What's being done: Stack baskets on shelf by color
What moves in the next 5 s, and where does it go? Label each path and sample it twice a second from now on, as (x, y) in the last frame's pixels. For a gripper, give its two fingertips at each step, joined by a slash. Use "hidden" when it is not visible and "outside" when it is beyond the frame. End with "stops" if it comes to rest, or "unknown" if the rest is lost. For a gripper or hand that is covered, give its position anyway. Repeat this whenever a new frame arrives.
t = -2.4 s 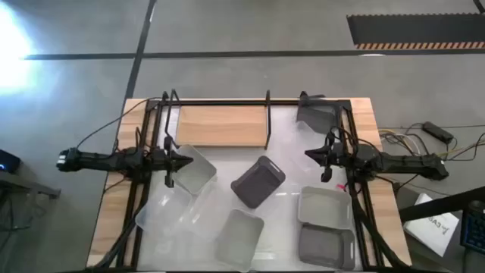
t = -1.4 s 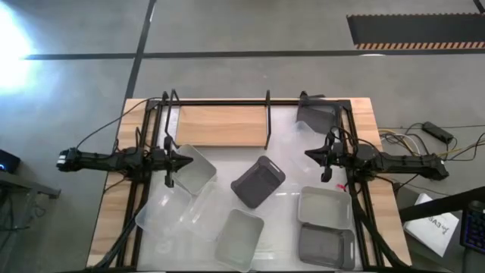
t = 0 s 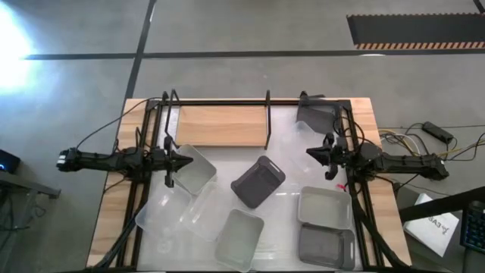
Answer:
dark gray basket: (258, 182) (258, 182) (258, 182) (258, 182) (259, 181) (261, 178) (258, 175) (246, 166) (238, 128) (245, 120) (252, 121)
robot's right gripper: (303, 155)/(303, 155) (290, 179)/(290, 179) (257, 188)/(257, 183) (237, 200)/(238, 189) (237, 196)/(239, 186) (245, 196)/(249, 187) (256, 197)/(256, 196) (256, 196)/(256, 196) (240, 144)/(240, 144) (249, 138)/(249, 138) (253, 138)/(253, 138)

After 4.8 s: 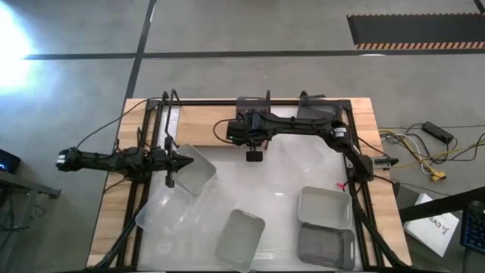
clear plastic basket: (208, 212) (208, 212) (208, 212) (208, 212) (208, 212) (208, 212) (209, 210) (211, 206) (216, 202) (224, 196) (234, 189)
robot's right gripper: (253, 138)/(253, 138) (254, 138)/(254, 137) (248, 143)/(249, 135) (230, 195)/(230, 189) (211, 230)/(210, 219) (200, 241)/(200, 225) (214, 207)/(218, 193) (223, 189)/(228, 178) (238, 182)/(238, 181) (270, 171)/(270, 171) (253, 167)/(257, 161)

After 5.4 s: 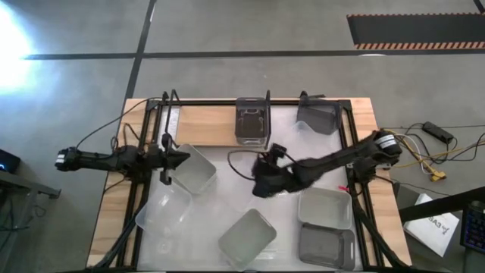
clear plastic basket: (242, 184) (242, 184) (242, 184) (241, 182) (234, 169) (228, 157) (225, 145) (223, 133) (221, 122) stops
robot's left gripper: (192, 156)/(192, 156) (215, 164)/(215, 164) (230, 183)/(228, 190) (232, 194)/(228, 205) (230, 200)/(230, 200) (228, 191)/(228, 191) (207, 145)/(207, 145) (216, 141)/(216, 141) (222, 138)/(222, 138) (222, 135)/(222, 139) (214, 128)/(216, 136)
robot's right gripper: (255, 169)/(259, 160) (272, 178)/(277, 171) (276, 186)/(280, 180) (277, 192)/(279, 188) stops

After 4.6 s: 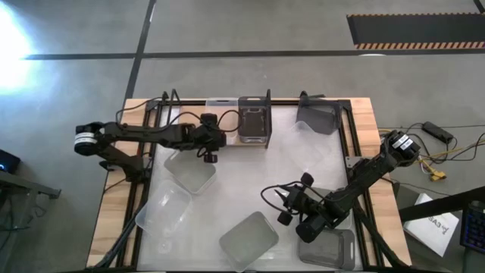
gray-green basket: (190, 169) (190, 169) (190, 169) (190, 169) (190, 169) (190, 169) (194, 172) (205, 180) (192, 166) (184, 142) (187, 115)
robot's left gripper: (222, 134)/(222, 139) (213, 130)/(214, 137) (210, 172)/(211, 180) (208, 183)/(212, 190) (201, 172)/(210, 181) (200, 175)/(208, 183) (207, 188)/(210, 192) (206, 205)/(206, 205) (190, 199)/(190, 199) (185, 166)/(185, 166) (179, 135)/(179, 135)
robot's right gripper: (275, 189)/(277, 186) (275, 189)/(277, 186) (264, 182)/(266, 179) (258, 185)/(260, 182) stops

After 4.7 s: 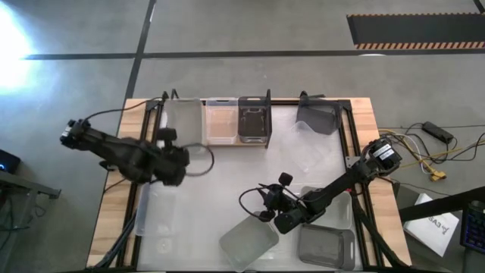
gray-green basket: (184, 127) (189, 107) (188, 113) (190, 116) (190, 120) (189, 121) (194, 120) stops
robot's left gripper: (182, 152)/(182, 152) (186, 131)/(186, 131) (183, 135)/(183, 135) (186, 139)/(186, 139) (185, 138)/(185, 141) (186, 136)/(184, 141) (185, 139)/(185, 139) (185, 139)/(185, 139) (187, 132)/(187, 139) (188, 127)/(191, 133) (199, 134)/(202, 140)
robot's right gripper: (257, 187)/(259, 184) (257, 187)/(259, 184) (257, 189)/(259, 186) (257, 189)/(258, 186) (257, 189)/(258, 187) (256, 190)/(258, 187) (256, 190)/(258, 187) (256, 190)/(257, 187) (258, 191)/(260, 188) (282, 128)/(282, 128) (280, 114)/(280, 114)

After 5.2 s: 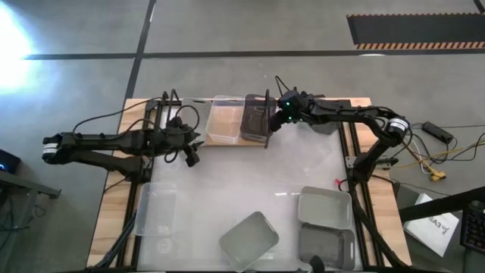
gray-green basket: (249, 241) (249, 241) (249, 241) (249, 241) (249, 241) (249, 241) (249, 241) (249, 241) (246, 232) (238, 211) (229, 202)
robot's left gripper: (200, 135)/(203, 141) (200, 131)/(204, 137) (200, 132)/(203, 138) (201, 134)/(204, 140) (203, 133)/(207, 138) (207, 140)/(209, 147) (223, 198)/(222, 205) (210, 246)/(208, 255) (224, 254)/(223, 262) (211, 187)/(215, 193) (215, 188)/(217, 195)
robot's right gripper: (274, 114)/(274, 114) (273, 111)/(273, 111) (280, 112)/(280, 112) (269, 119)/(269, 119) (269, 116)/(269, 116) (281, 123)/(281, 123) (274, 175)/(274, 175) (265, 219)/(265, 219) (272, 217)/(272, 217) (261, 224)/(261, 224) (262, 232)/(262, 232)

